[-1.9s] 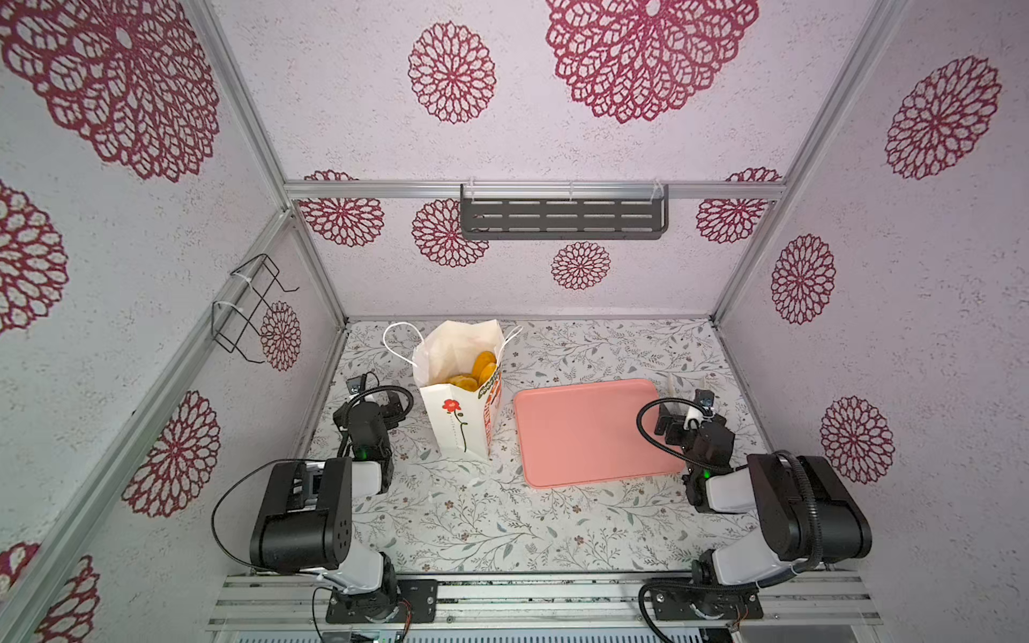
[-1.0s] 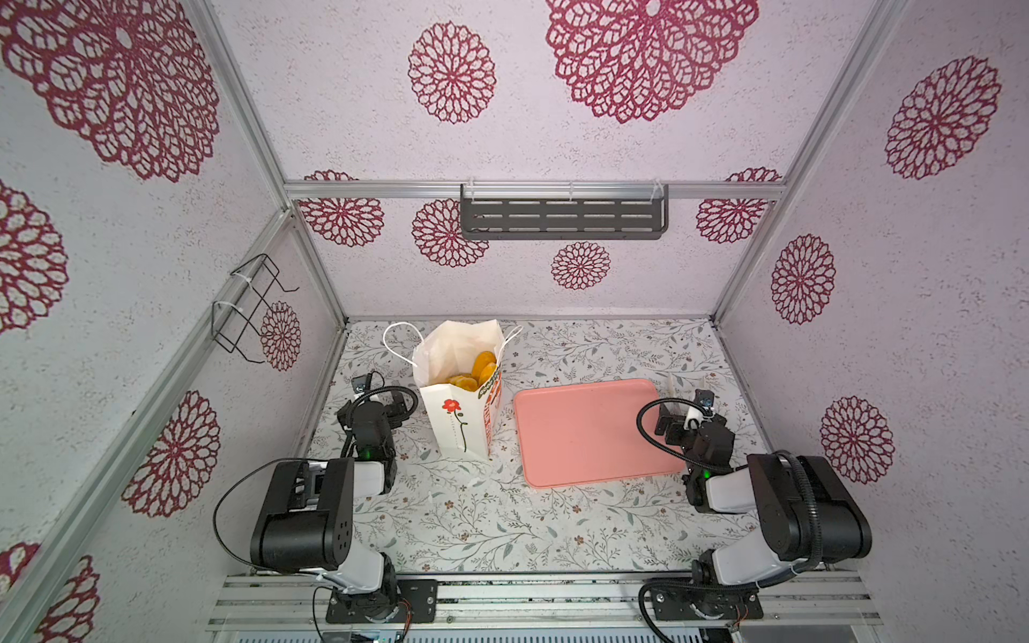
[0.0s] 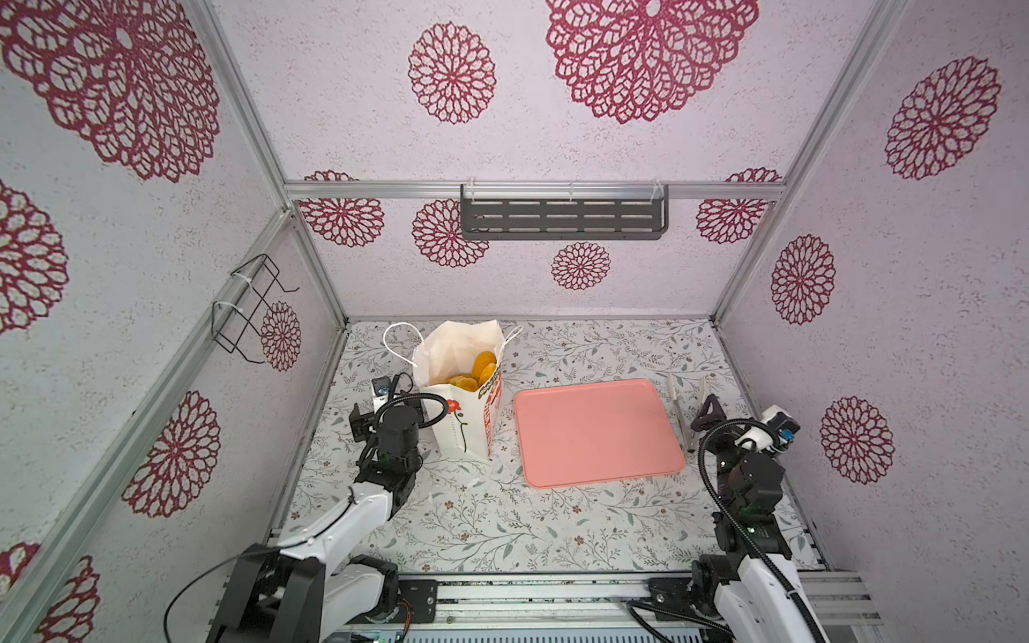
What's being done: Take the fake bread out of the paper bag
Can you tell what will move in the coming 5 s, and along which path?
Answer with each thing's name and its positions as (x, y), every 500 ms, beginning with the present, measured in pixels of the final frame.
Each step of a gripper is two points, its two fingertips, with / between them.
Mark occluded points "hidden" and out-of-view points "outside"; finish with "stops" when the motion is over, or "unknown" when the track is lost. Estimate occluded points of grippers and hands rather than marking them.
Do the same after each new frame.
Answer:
white-tipped metal tongs: (688, 415) (688, 415) (688, 415) (688, 413) (688, 409) (693, 384) (691, 378) stops
robot's left gripper: (357, 406)/(400, 393) (321, 427)/(364, 398) (370, 444)/(412, 431) stops
robot's right gripper: (709, 397)/(747, 419) (679, 403)/(713, 426) (698, 422)/(722, 434) (695, 414)/(711, 421) (698, 419)/(703, 421) (704, 392)/(707, 394) (699, 377)/(708, 380) (689, 382)/(717, 391) (684, 384)/(714, 393) (683, 391)/(710, 399) (682, 391)/(701, 395)

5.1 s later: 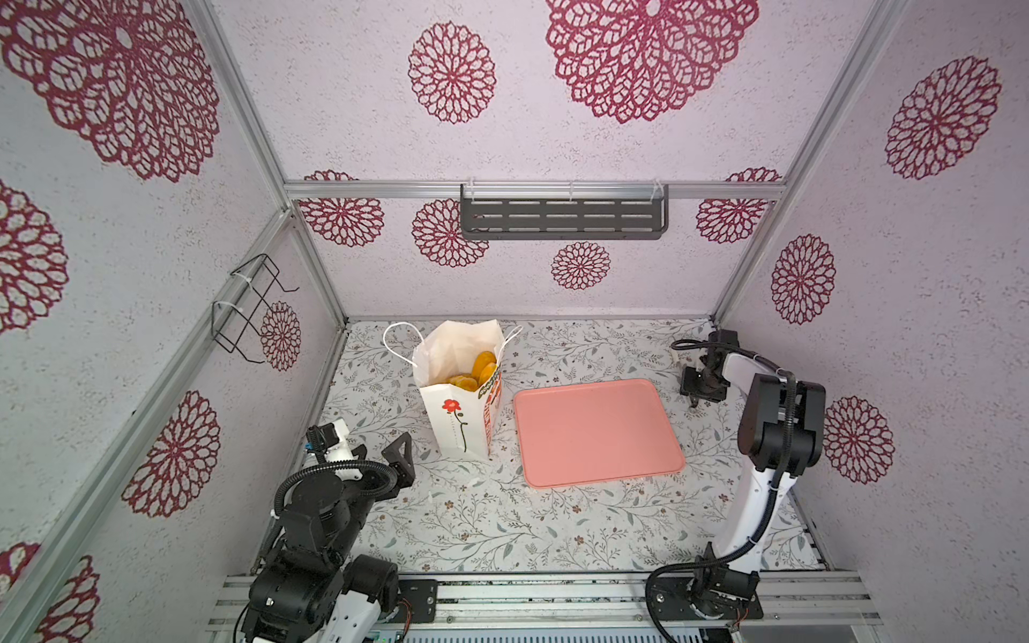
white-tipped metal tongs: (690, 371) (691, 371) (694, 365) (696, 358) (680, 375) (663, 375) (650, 370) (644, 379) (641, 383) stops
robot's left gripper: (367, 448)/(409, 436) (368, 448)/(410, 435) (367, 448)/(410, 435) (367, 449)/(409, 436) (368, 449)/(410, 437) (371, 430)/(416, 420) (383, 359)/(432, 350) (390, 372)/(437, 360) (398, 379)/(437, 366) (412, 359)/(440, 349) (429, 358)/(442, 354)
robot's right gripper: (682, 390)/(701, 394) (683, 386)/(700, 389) (686, 388)/(695, 390) (681, 369)/(696, 377) (670, 380)/(686, 388) (661, 382)/(675, 387) (653, 387)/(666, 391) (650, 395)/(663, 400) (649, 398)/(662, 403) stops

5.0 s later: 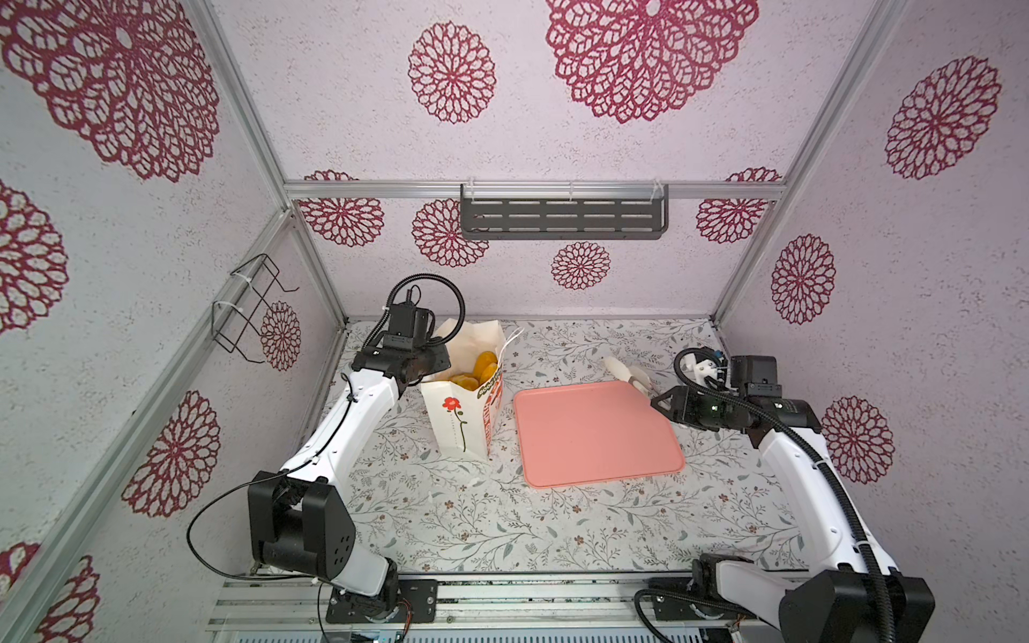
white paper bag: (461, 387) (461, 387) (433, 385) (443, 399) (434, 377) (449, 383) (458, 392) (460, 399) stops
white-tipped metal tongs: (646, 389) (646, 384) (605, 383) (559, 396) (560, 403) (585, 469) (604, 489) (605, 489) (605, 485) (607, 476) (661, 405)
yellow croissant bread: (469, 384) (469, 383) (449, 385) (455, 409) (446, 389) (449, 380) (455, 386) (459, 392) (459, 395) stops
ring-shaped bread: (463, 384) (460, 381) (428, 385) (432, 410) (424, 390) hidden hidden hidden hidden hidden hidden
orange oval bread: (486, 367) (486, 367) (450, 369) (461, 391) (451, 372) (456, 369) (463, 377) (467, 384) stops
robot's left gripper: (429, 358)/(442, 354) (430, 353)/(431, 352) (406, 329)/(407, 329) (428, 364)/(429, 365) (409, 335)/(410, 335) (432, 342)/(433, 343) (441, 357)/(442, 357) (448, 365)/(449, 366) stops
robot's right gripper: (652, 403)/(666, 408) (653, 398)/(666, 403) (608, 404)/(620, 405) (566, 415)/(578, 414) (581, 416)/(595, 413) (566, 421)/(579, 418) (587, 473)/(606, 472) (602, 498)/(632, 497) (601, 517)/(626, 513) (605, 507)/(620, 505) (648, 414)/(660, 416)

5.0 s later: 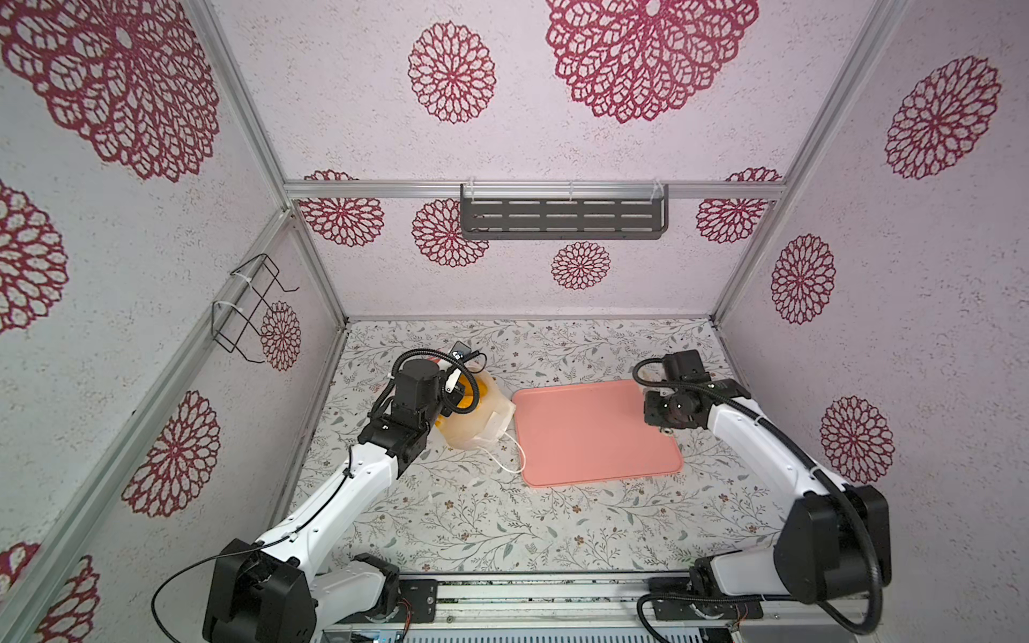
white-tipped metal tongs: (661, 405) (670, 378) (635, 386) (583, 430) (538, 447) (510, 441) (499, 432) (493, 426) (489, 424) (498, 441) (535, 458)
yellow croissant bread: (460, 400) (463, 410) (463, 415) (463, 415) (463, 416) (463, 416) (463, 416) (462, 416) (461, 417) (466, 421) (487, 428)
robot's right gripper: (648, 414)/(661, 416) (660, 388)/(672, 390) (633, 399)/(645, 401) (586, 441)/(597, 440) (535, 463)/(546, 461) (506, 452)/(517, 450) (504, 439)/(517, 437) (498, 443)/(513, 441) (490, 437)/(503, 436) (499, 462)/(508, 460) (543, 477)/(552, 475)

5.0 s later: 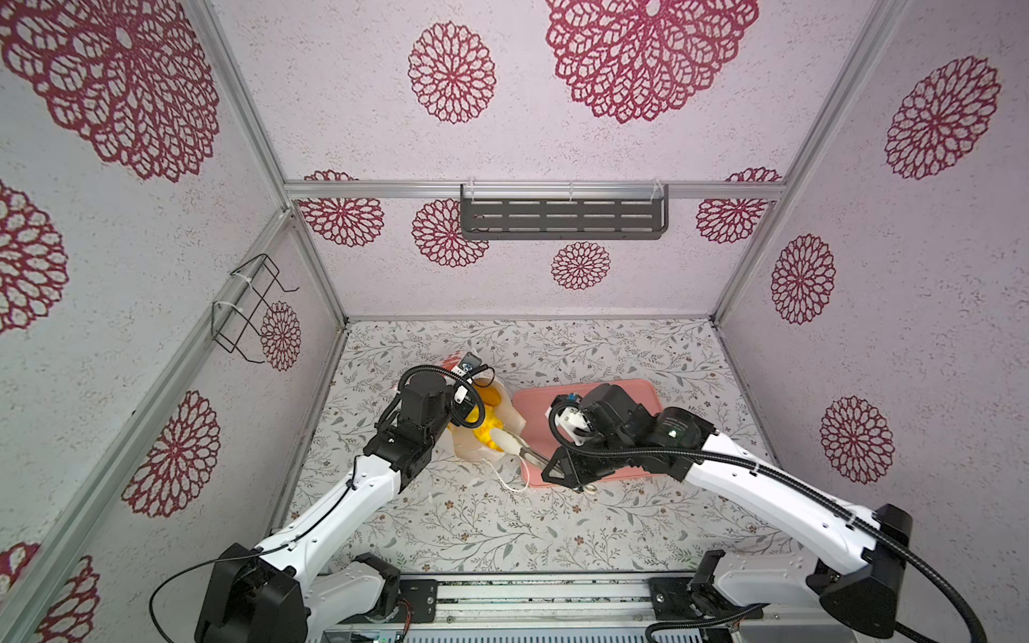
white-tipped metal tongs: (535, 458) (619, 463) (622, 448) (625, 455) (625, 452) (599, 432) (539, 429) (501, 426) (495, 422) stops
yellow croissant bread: (487, 428) (574, 413) (590, 415) (597, 422) (605, 425) stops
robot's right gripper: (543, 477)/(552, 475) (613, 479)/(622, 481) (618, 462)/(628, 465) (622, 468)/(639, 472) (630, 470)/(650, 474) (590, 456)/(603, 456) (524, 465)/(537, 463) (497, 431)/(512, 429) (495, 427)/(511, 424) stops

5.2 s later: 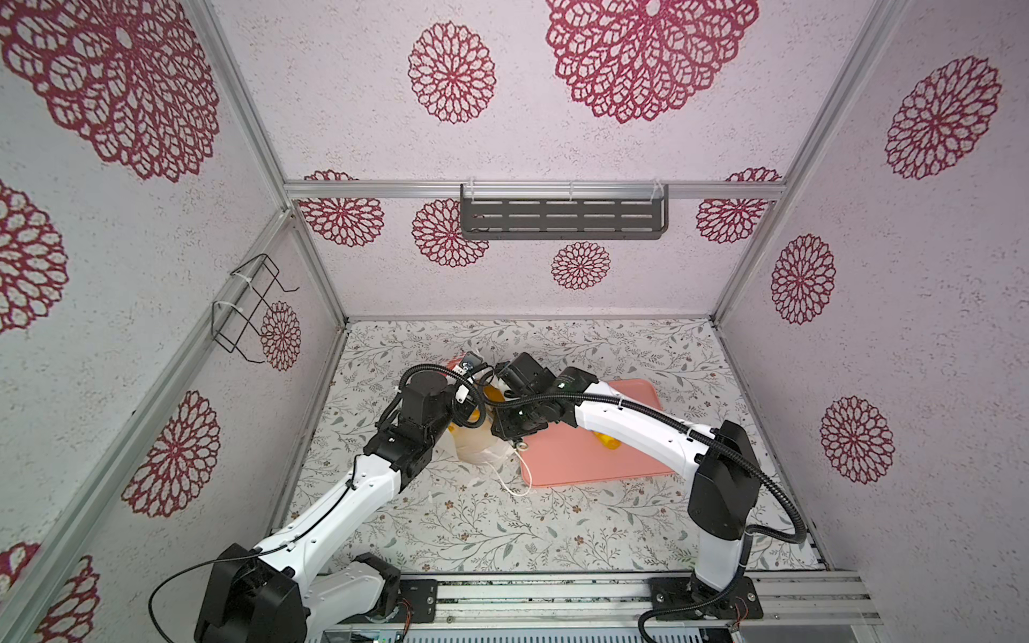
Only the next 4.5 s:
white-tipped metal tongs: (490, 420) (516, 448) (561, 445) (606, 442) (651, 439) (654, 441) (657, 443) (641, 441) (595, 436) (533, 449)
ring-shaped bread: (461, 415) (474, 418) (526, 414) (578, 409) (630, 405) (631, 409) (632, 414) (632, 416) (632, 416) hidden
robot's right gripper: (493, 432)/(504, 429) (515, 462)/(526, 459) (562, 471)/(573, 469) (632, 440)/(643, 443) (645, 452)/(655, 458) (648, 451)/(659, 456) (649, 451)/(663, 458) (655, 455)/(671, 461) (596, 453)/(607, 451) (536, 465)/(546, 462)

